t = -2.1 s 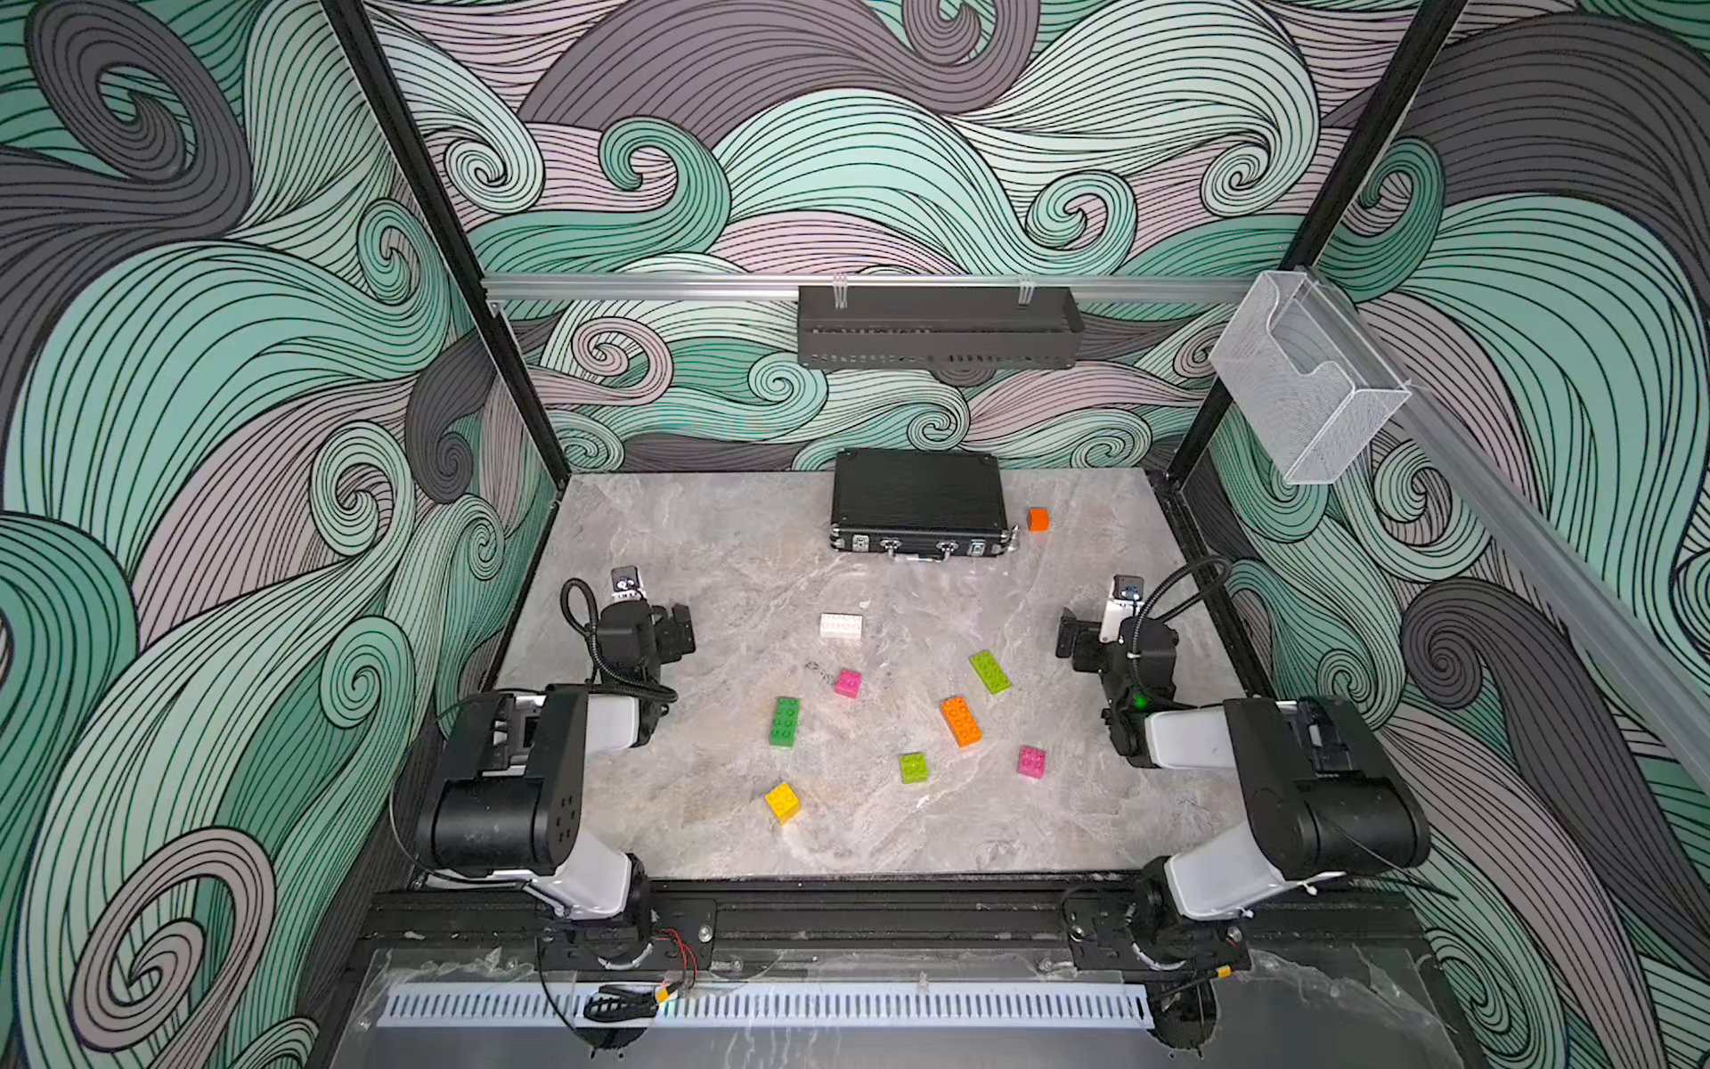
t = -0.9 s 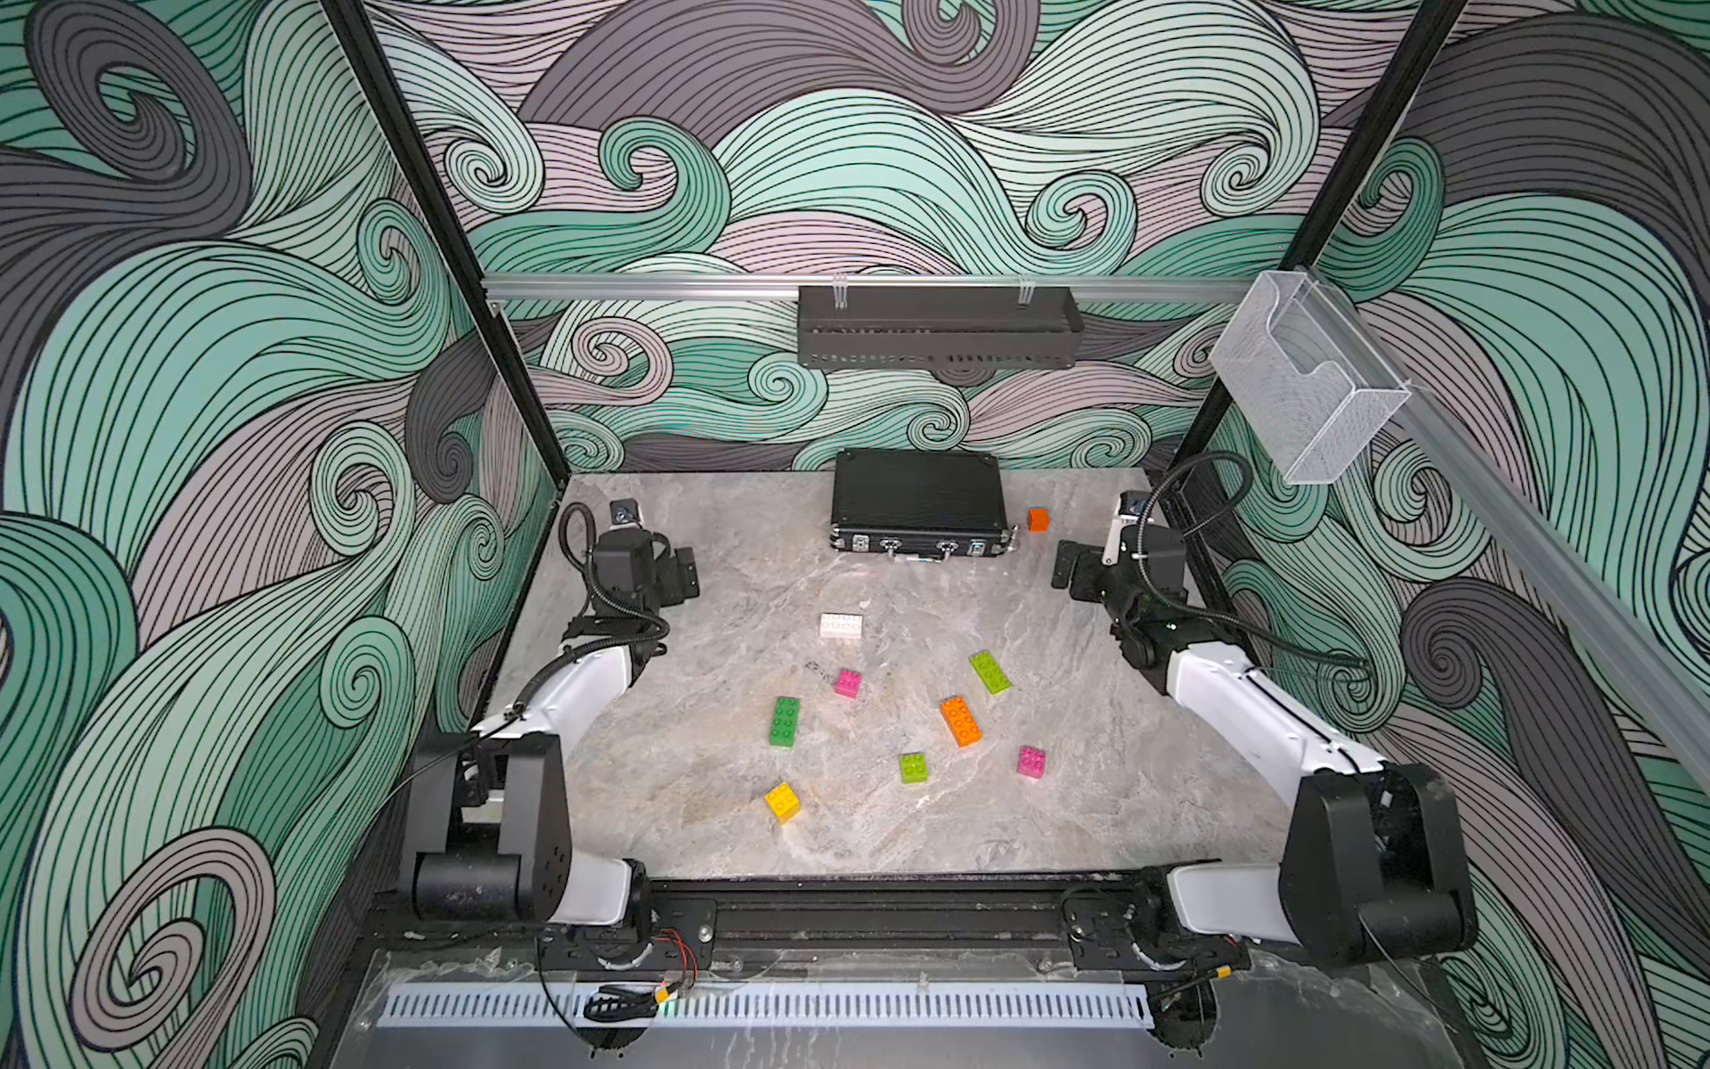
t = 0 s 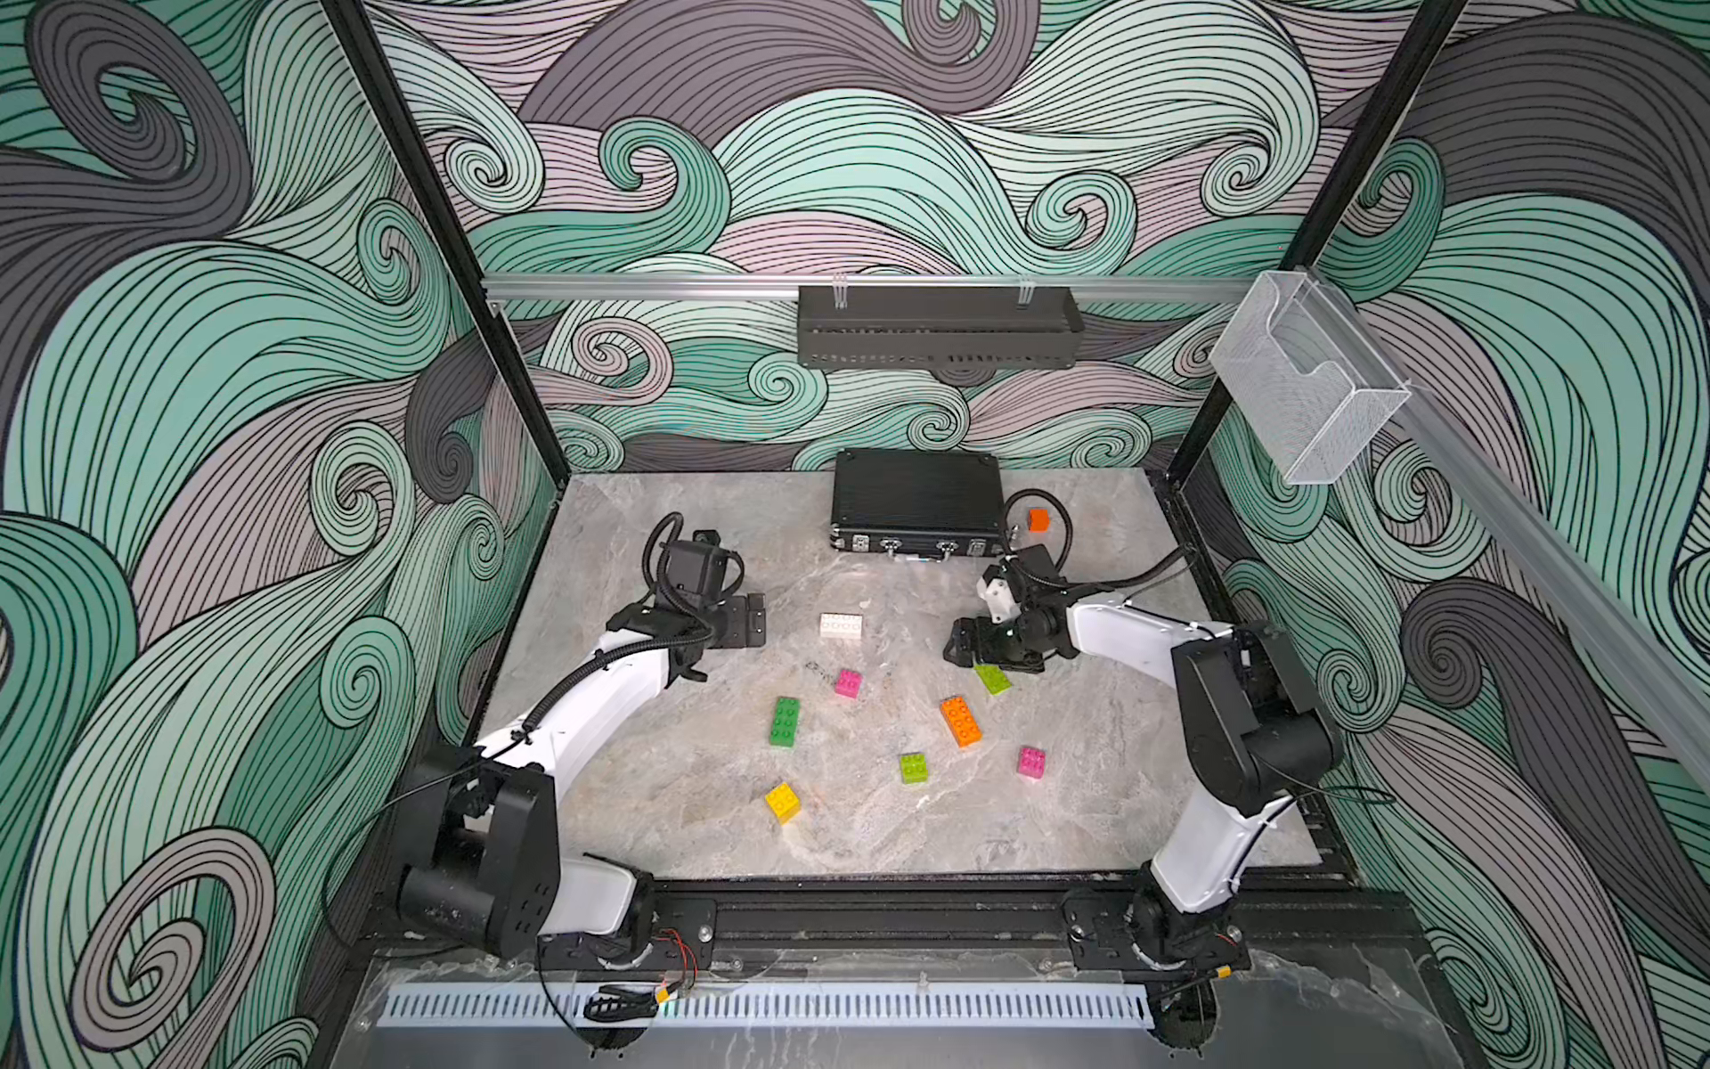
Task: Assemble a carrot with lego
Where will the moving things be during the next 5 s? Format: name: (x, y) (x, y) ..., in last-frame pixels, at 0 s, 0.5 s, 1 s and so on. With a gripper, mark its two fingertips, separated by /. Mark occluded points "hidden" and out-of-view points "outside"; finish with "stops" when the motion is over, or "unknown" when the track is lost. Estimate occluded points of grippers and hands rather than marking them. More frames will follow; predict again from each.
small pink brick: (1031, 762) (1031, 762) (1031, 762) (1031, 762) (1031, 762) (1031, 762) (1031, 762) (1031, 762) (1010, 698) (993, 650) (996, 654)
robot's right gripper: (945, 656)/(994, 661) (946, 650)/(989, 648) (978, 712)/(1028, 708) (980, 694)/(1032, 691) (986, 688)/(1042, 687) (1014, 753)/(1070, 767) (1014, 757)/(1054, 769) (1022, 760)/(1044, 766) (995, 672)/(1013, 674) (992, 651)/(1008, 651) (989, 658)/(1005, 657)

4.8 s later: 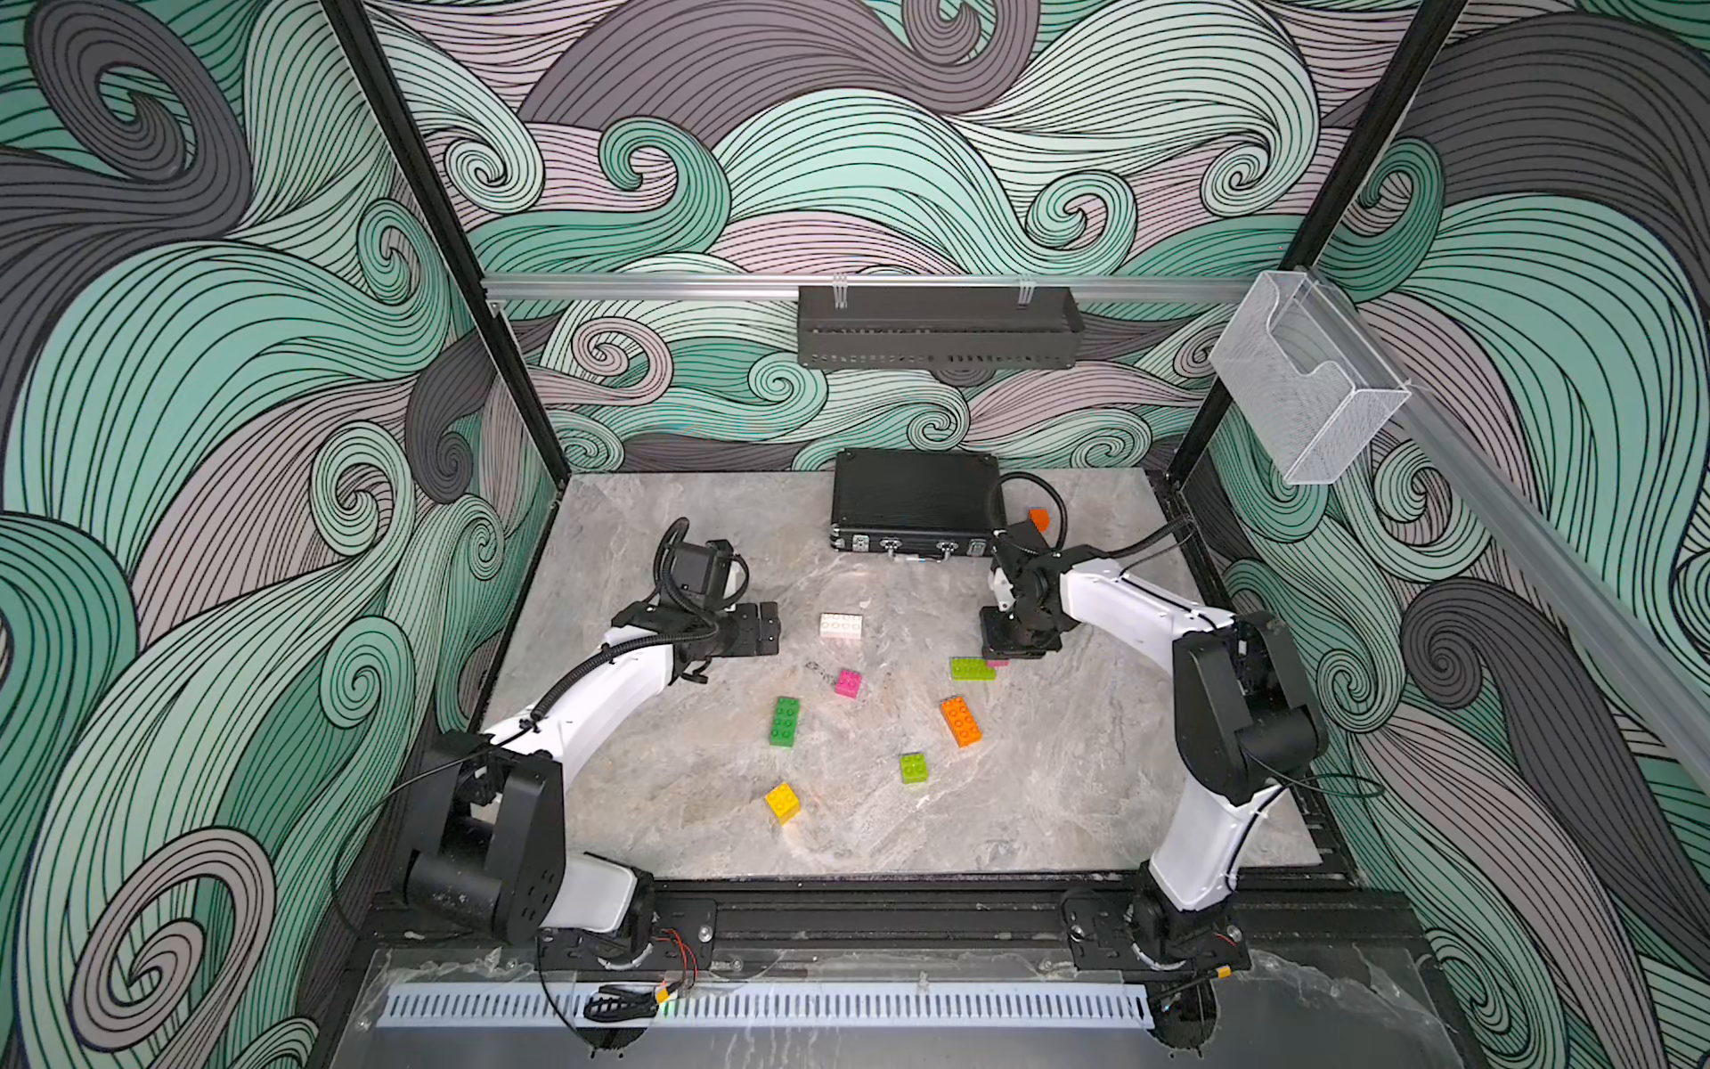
small pink brick: (997, 652) (995, 657) (993, 659) (990, 656) (992, 658) (995, 680) (998, 691) stops
robot's left gripper: (715, 631)/(777, 628) (716, 627)/(778, 623) (717, 630)/(779, 627) (718, 629)/(780, 626) (718, 629)/(780, 626) (718, 630)/(780, 627) (720, 631)/(782, 628) (778, 640)/(834, 647) (821, 679)/(866, 691) (829, 683)/(866, 695) (835, 682)/(860, 690)
robot's right gripper: (990, 653)/(1006, 653) (988, 660)/(1005, 659) (988, 662)/(1005, 662) (982, 654)/(997, 653) (987, 660)/(1003, 659) (990, 687)/(1007, 687) (988, 690)/(1008, 691) (984, 695)/(1028, 697) (1008, 689)/(1067, 700) stops

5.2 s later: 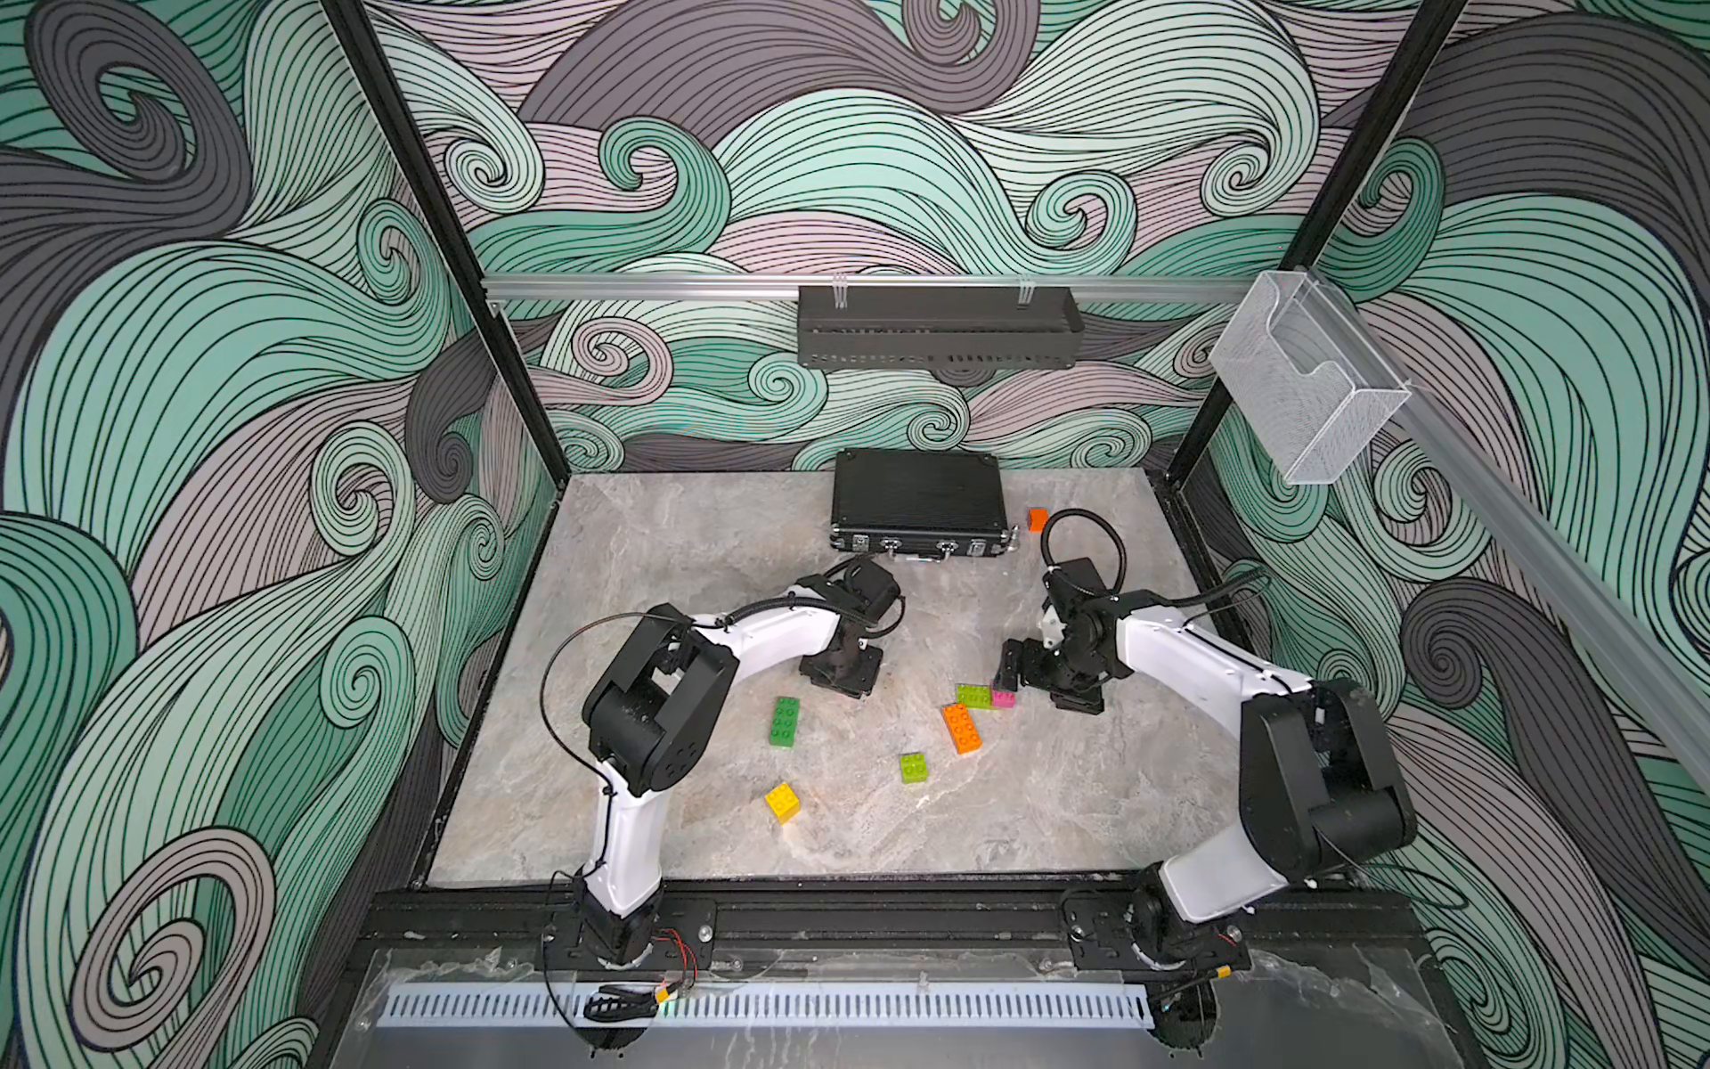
long lime green brick: (978, 695) (967, 695) (925, 690) stops
small pink brick: (1002, 692) (991, 692) (946, 685) stops
robot's left gripper: (838, 684)/(857, 689) (833, 683)/(852, 688) (809, 676)/(829, 679) (857, 662)/(877, 661) (897, 689)/(917, 688) (887, 688)/(906, 686) (891, 687)/(910, 685) (892, 692)/(912, 689) stops
robot's right gripper: (996, 687)/(1054, 704) (947, 685)/(1003, 698) (902, 673)/(955, 686) (950, 660)/(1005, 679) (972, 666)/(1028, 687) stops

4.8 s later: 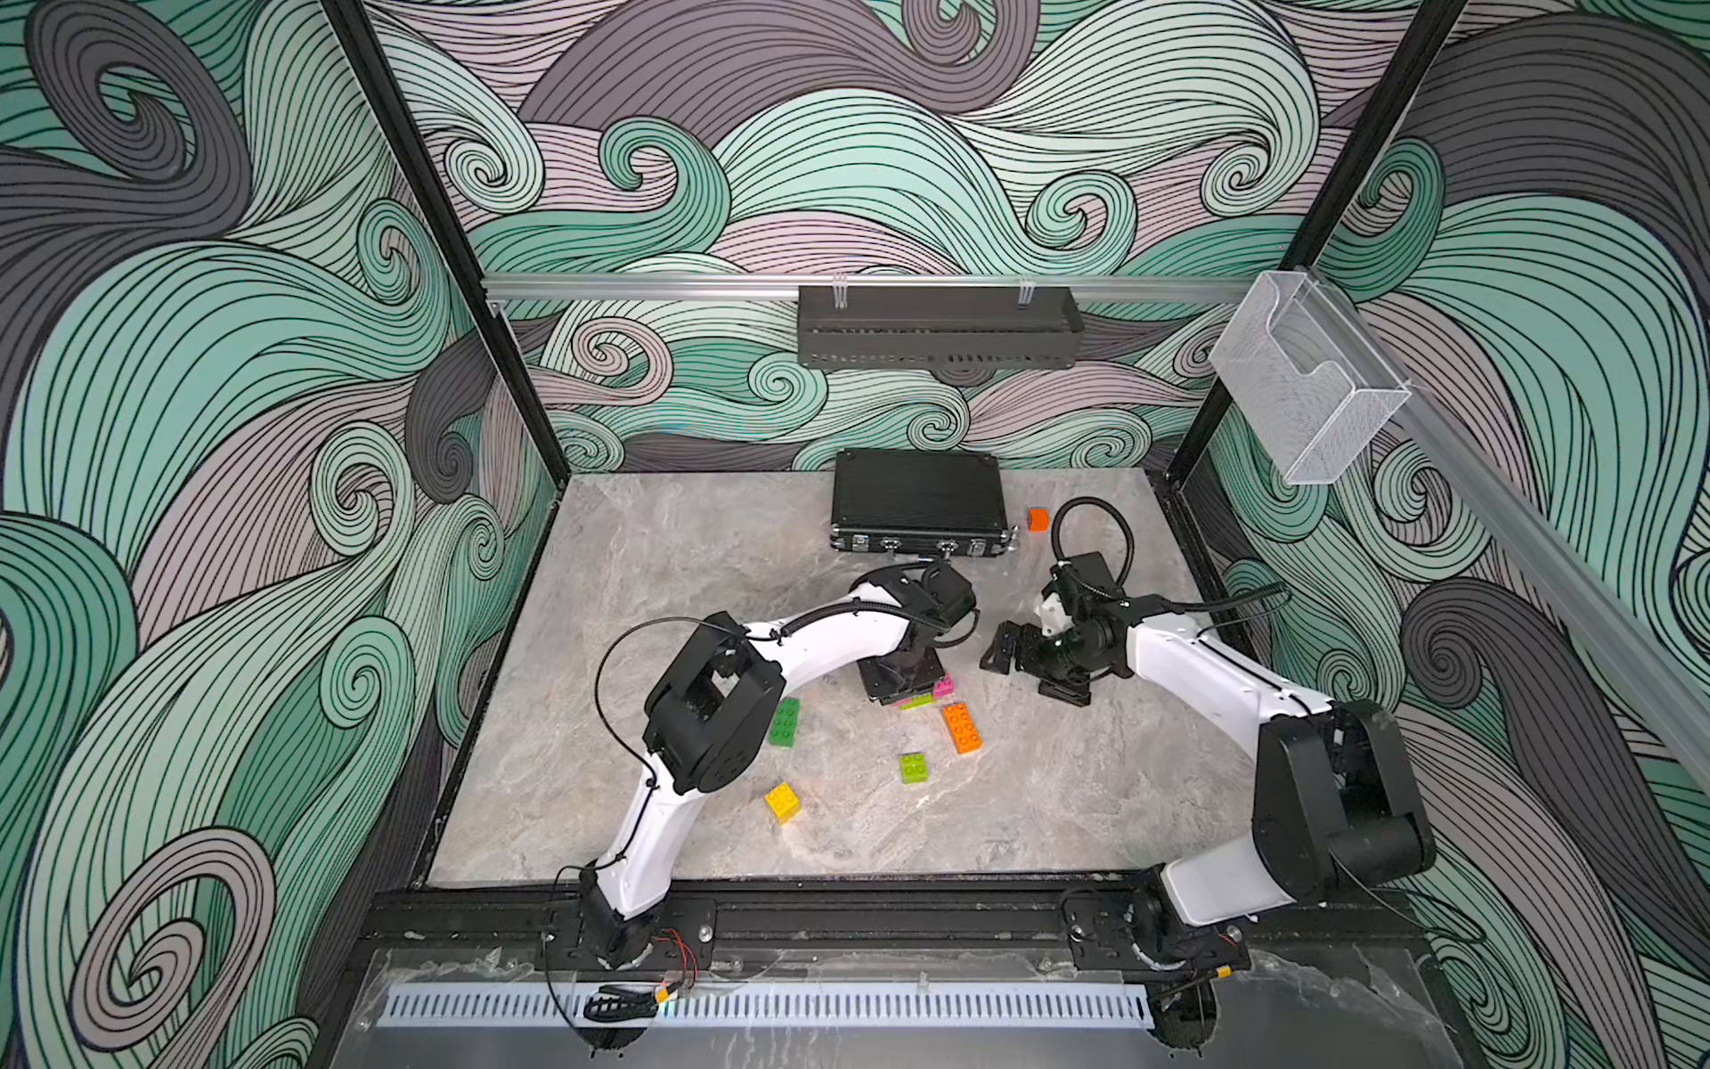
long lime green brick: (919, 695) (922, 695) (922, 695) (922, 695) (925, 695) (929, 691) (939, 672) (944, 666) stops
small pink brick: (940, 684) (940, 687) (940, 687) (941, 687) (944, 690) (948, 685) (960, 667) (964, 659) (968, 652) hidden hidden
small pink brick: (900, 692) hidden hidden hidden hidden hidden hidden hidden (930, 655) stops
robot's left gripper: (890, 698)/(909, 692) (892, 703)/(911, 697) (891, 702)/(911, 696) (891, 704)/(911, 698) (893, 707)/(912, 701) (893, 701)/(912, 697) (911, 675)/(930, 672) (912, 662)/(943, 660) (897, 651)/(942, 650) (808, 651)/(856, 642) (715, 742)/(755, 727)
robot's right gripper: (983, 664)/(1038, 688) (982, 664)/(1037, 688) (982, 664)/(1036, 688) (981, 662)/(1035, 686) (981, 663)/(1035, 688) (981, 662)/(1036, 687) (990, 659)/(1046, 685) (1006, 655)/(1062, 684) (1009, 667)/(1065, 696) (942, 732)/(1001, 737) (902, 748)/(964, 743)

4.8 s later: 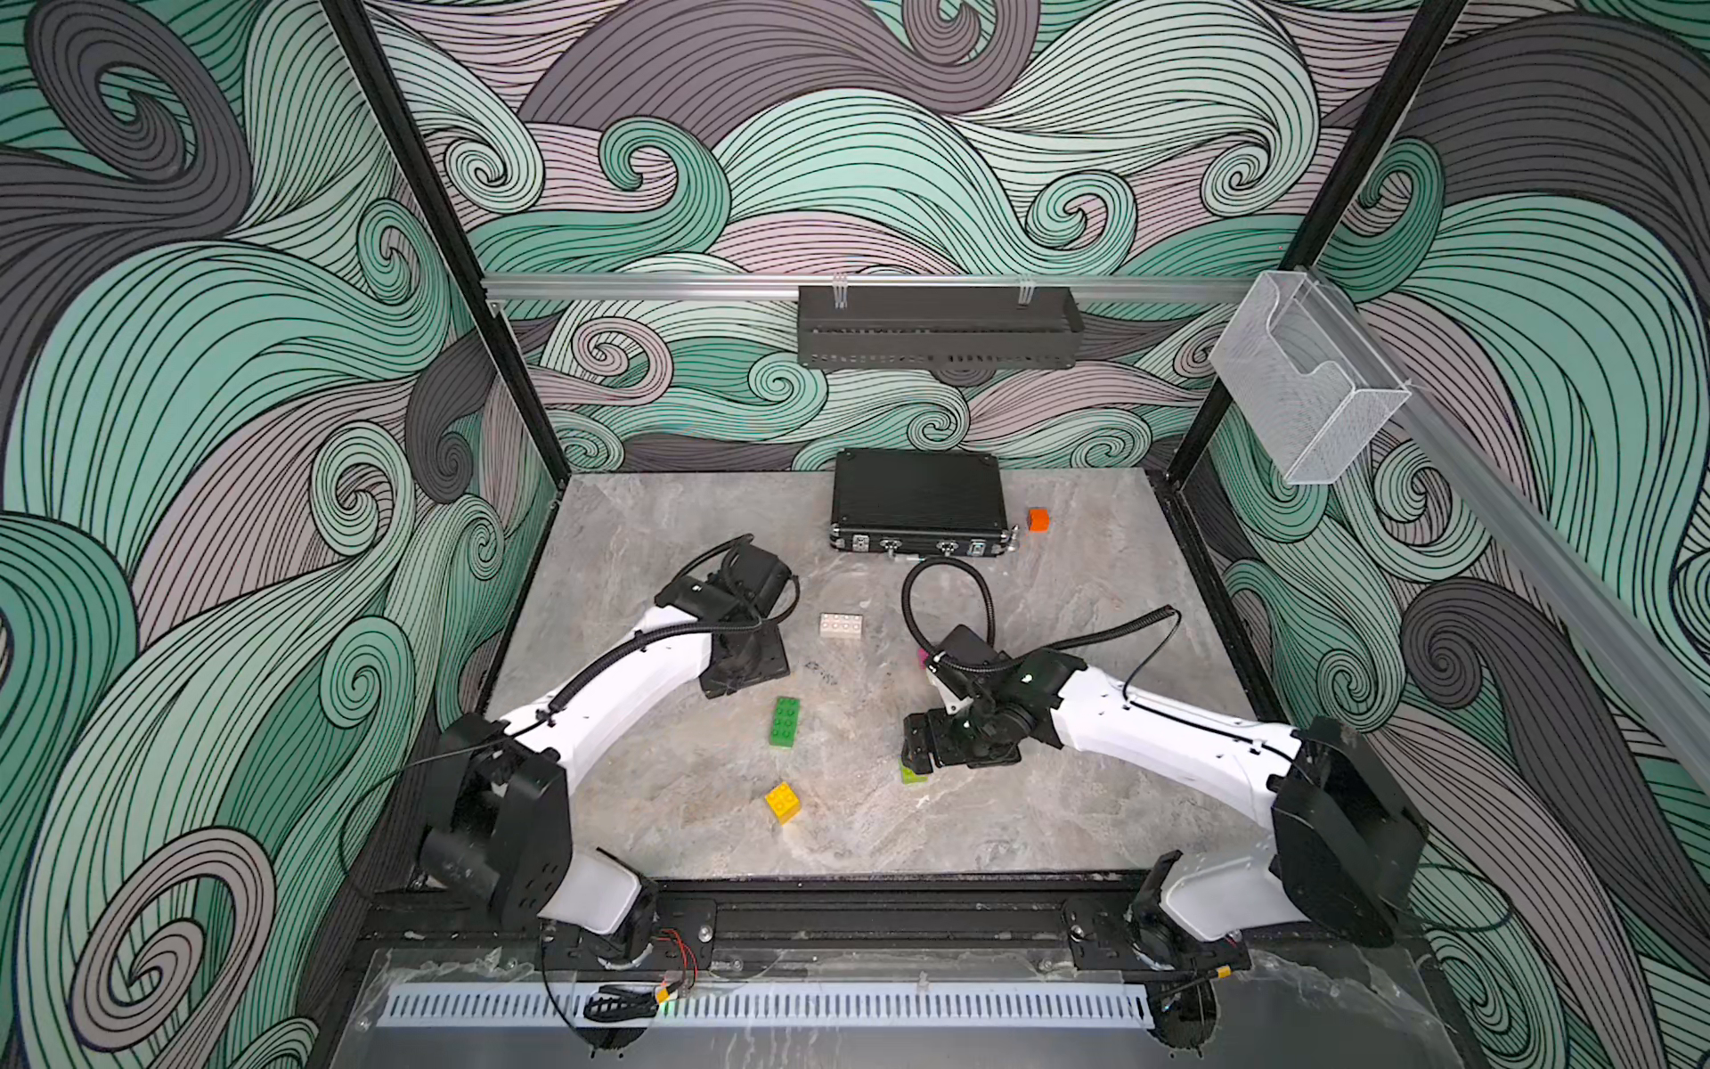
small yellow brick: (783, 799) (783, 799) (783, 799) (793, 797) (829, 754) (867, 700) stops
robot's left gripper: (730, 681)/(774, 667) (722, 798)/(763, 780) (758, 801)/(801, 774) (774, 806)/(807, 786) (814, 752)/(834, 743) (860, 700)/(880, 698) (857, 707)/(888, 706) (846, 684)/(898, 680) (779, 674)/(832, 659) (762, 669)/(813, 649) (757, 675)/(809, 656)
robot's right gripper: (906, 759)/(967, 753) (903, 746)/(967, 739) (918, 724)/(983, 722) (926, 721)/(991, 722) (933, 717)/(998, 720) (947, 708)/(1012, 717) (946, 712)/(1012, 720) (951, 729)/(1016, 737) (956, 755)/(1022, 755) (979, 726)/(1045, 731) (942, 696)/(1003, 692)

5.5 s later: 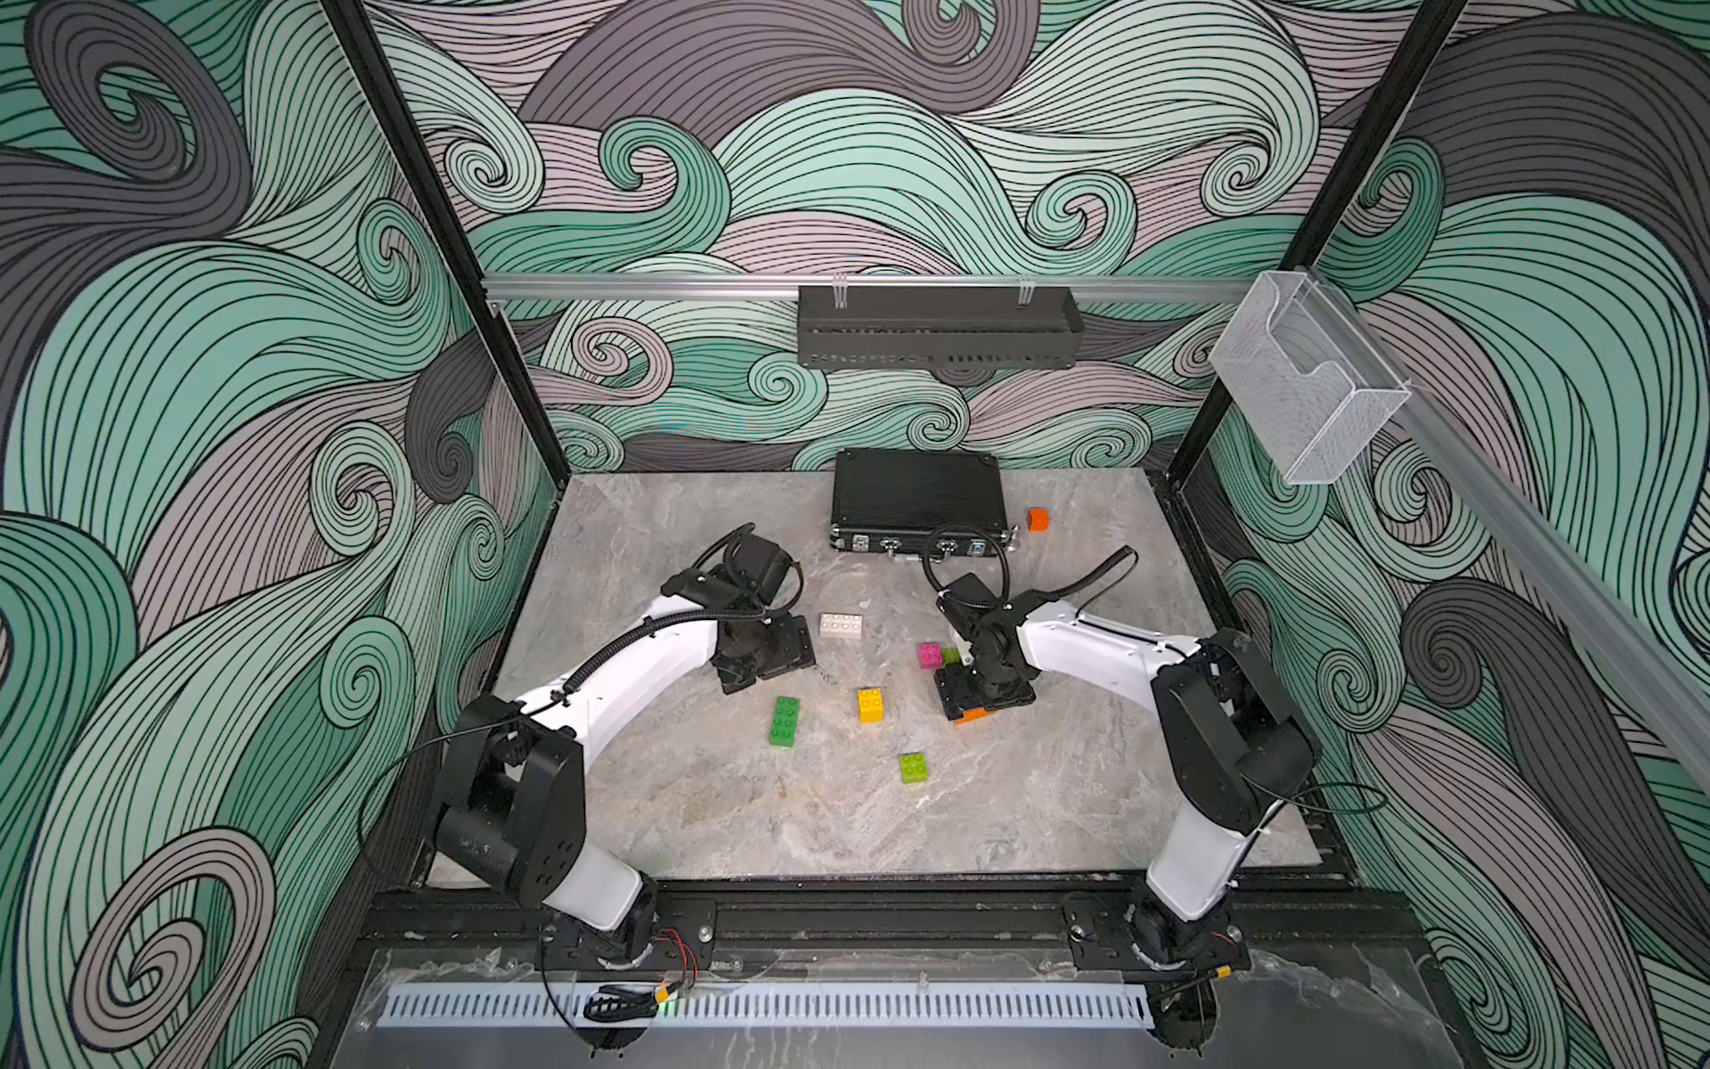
long orange brick: (972, 706) (972, 706) (944, 699) (884, 688) (874, 692) stops
robot's left gripper: (755, 678)/(808, 659) (753, 683)/(804, 664) (742, 689)/(793, 668) (716, 695)/(766, 671) stops
robot's right gripper: (948, 711)/(997, 701) (949, 712)/(993, 703) (937, 712)/(976, 705) (853, 686)/(895, 685) (852, 693)/(893, 690) (852, 700)/(892, 695) (854, 697)/(895, 693) (850, 703)/(891, 697) (850, 702)/(890, 696) (840, 703)/(897, 696) (820, 644)/(886, 643)

